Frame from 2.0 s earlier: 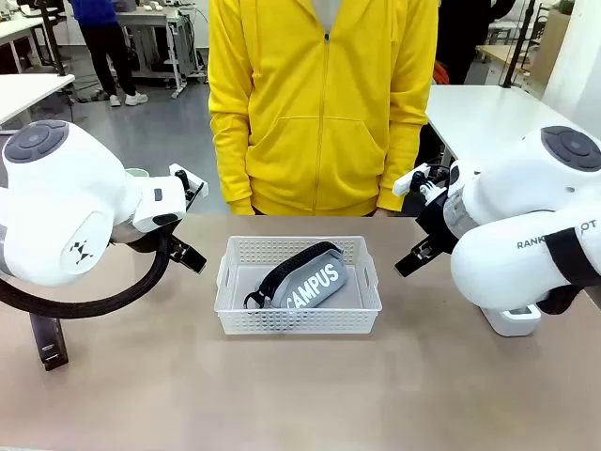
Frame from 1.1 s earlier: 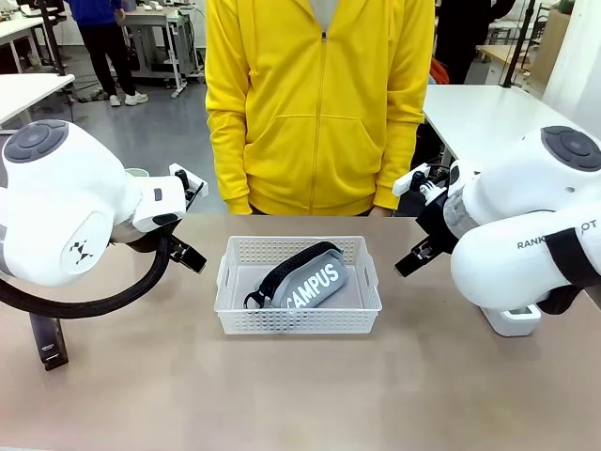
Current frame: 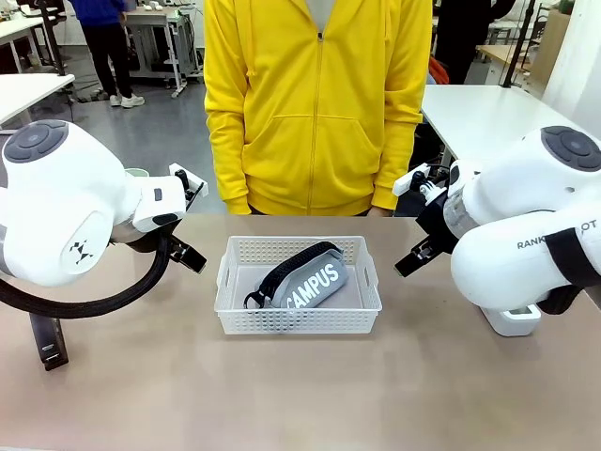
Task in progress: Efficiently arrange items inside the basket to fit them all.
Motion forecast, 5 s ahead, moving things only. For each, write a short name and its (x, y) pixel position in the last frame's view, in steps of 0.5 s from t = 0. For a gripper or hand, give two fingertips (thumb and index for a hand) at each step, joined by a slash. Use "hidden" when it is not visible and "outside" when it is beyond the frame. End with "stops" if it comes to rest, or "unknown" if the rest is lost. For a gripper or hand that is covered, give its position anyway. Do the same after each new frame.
grey CAMPUS pencil case: (300, 279) (300, 279) (300, 279) (301, 279) (306, 278) (331, 277) (341, 277) stops
hand on the left: outside outside (266, 206)/(263, 221) (285, 231)/(271, 255) (300, 266)/(275, 291) (341, 267)/(338, 292) (326, 237)/(326, 254) (252, 213)/(247, 222) (221, 224)/(215, 235) stops
hand on the right: (366, 223)/(372, 234) (365, 222)/(371, 233) (342, 203)/(346, 215) (323, 218)/(331, 235) (317, 256)/(327, 261) (332, 240)/(344, 251) (338, 215)/(359, 231) (352, 216)/(358, 227) (338, 218)/(343, 230) (340, 220)/(346, 231) (344, 219)/(350, 231)
robot's left gripper: (200, 269)/(167, 248) (201, 277)/(167, 260) (182, 250)/(152, 258) outside outside outside/(3, 204) stops
robot's right gripper: (429, 248)/(398, 270) (435, 254)/(404, 274) (483, 244)/(462, 229) outside outside outside outside outside (561, 244)/(516, 236) (554, 252)/(505, 253) (551, 252)/(504, 252)

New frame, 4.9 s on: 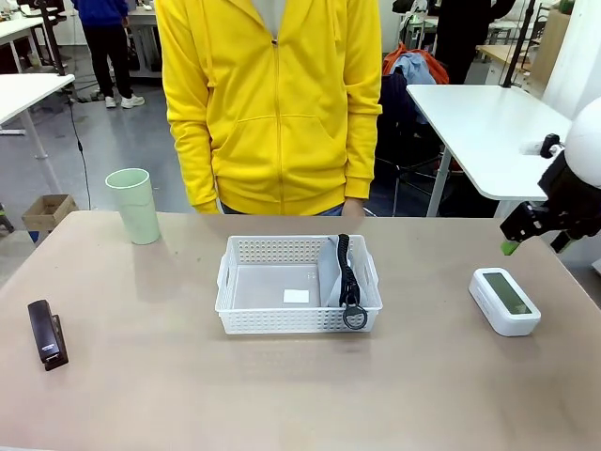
hand on the right: (341, 219)/(347, 230) (357, 221)/(362, 232) (364, 221)/(370, 232) stops
robot's right gripper: (553, 250)/(506, 250) (531, 285)/(487, 285) (521, 318)/(477, 318) (522, 299)/(478, 299) (544, 262)/(496, 263) (563, 245)/(513, 246) (561, 246)/(512, 247) (537, 275)/(491, 278) (528, 292)/(484, 298) (524, 300)/(481, 305) (529, 299)/(485, 303)

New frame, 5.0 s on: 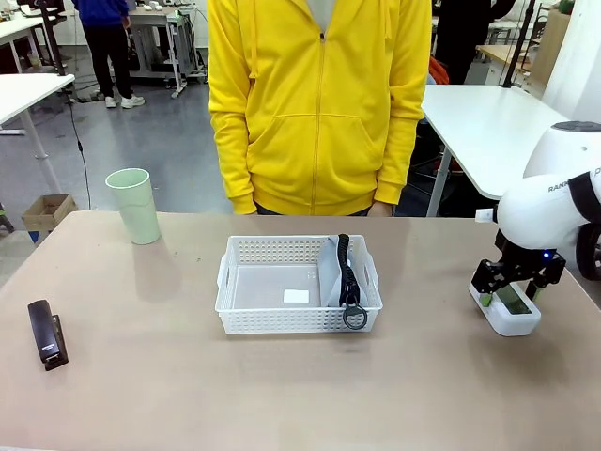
robot's right gripper: (529, 299)/(485, 303) (555, 261)/(507, 264) (559, 264)/(511, 267) (551, 268)/(504, 271) (530, 292)/(486, 295) (523, 303)/(480, 306) (528, 293)/(485, 296) (530, 293)/(487, 295) (553, 265)/(506, 268) (551, 263)/(504, 267) (535, 291)/(491, 295)

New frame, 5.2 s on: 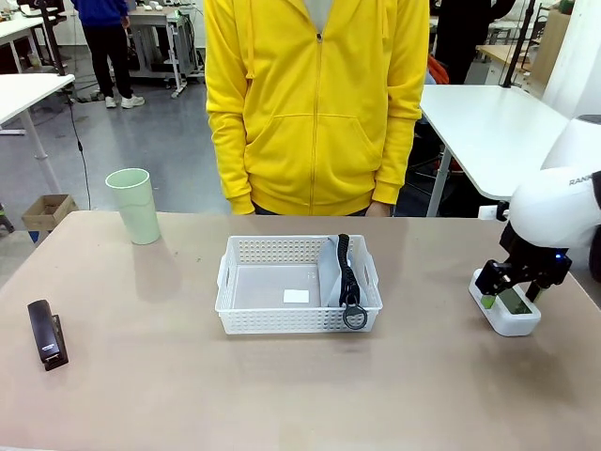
robot's right gripper: (530, 299)/(487, 304) (523, 306)/(481, 310) (526, 304)/(484, 307) (546, 270)/(500, 272) (556, 269)/(509, 270) (543, 279)/(498, 281) (532, 290)/(489, 293) (528, 296)/(485, 299) (524, 301)/(482, 304) (523, 305)/(481, 307) (508, 310)/(496, 311)

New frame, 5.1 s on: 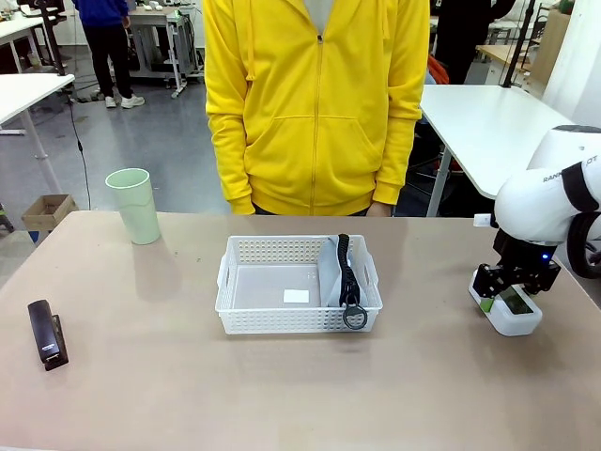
white digital clock: (505, 302) (518, 279) (530, 257) (543, 241) (523, 224) (436, 215) (319, 213) (291, 223) (285, 243) (281, 278) (279, 291)
robot's right gripper: (506, 310)/(498, 310) (504, 305)/(502, 305) (539, 259)/(523, 260) (562, 243)/(522, 244) (554, 239)/(514, 240) (428, 193)/(394, 205) (326, 199)/(299, 218) (299, 231)/(274, 250) (300, 237)/(275, 257) (294, 280)/(271, 298) (294, 287)/(268, 306)

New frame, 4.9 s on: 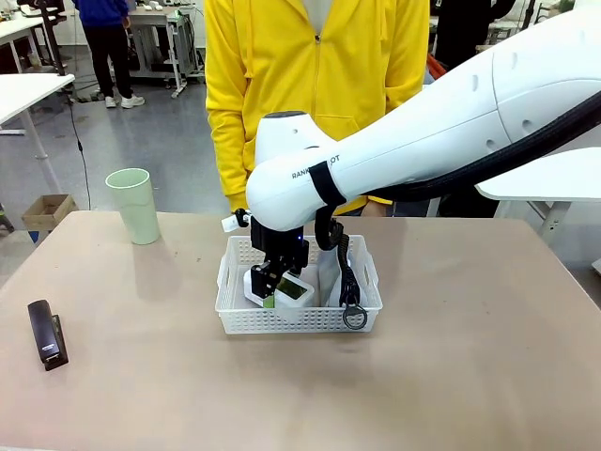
white digital clock: (279, 291) (282, 289) (284, 287) (284, 287) (284, 287) (291, 286) (308, 281) stops
hand on the left: outside outside outside (264, 212)/(258, 221) (278, 206)/(273, 215) (278, 265)/(268, 286) (295, 244)/(300, 253) (269, 231)/(269, 241) (244, 219)/(238, 229) outside outside
hand on the right: (361, 220)/(366, 231) (361, 220)/(366, 231) (361, 220)/(366, 231) (347, 205)/(349, 215) (313, 184)/(308, 200) (288, 227)/(294, 263) (315, 230)/(324, 261) (333, 224)/(340, 246) (351, 219)/(357, 230) (339, 218)/(345, 229) (340, 220)/(346, 231)
robot's left gripper: outside outside outside outside outside outside outside outside outside outside/(3, 222) (23, 253)/outside
robot's right gripper: (293, 290)/(269, 307) (294, 284)/(266, 305) (301, 270)/(273, 290) (365, 237)/(332, 246) (473, 257)/(458, 231) (532, 295)/(535, 257) stops

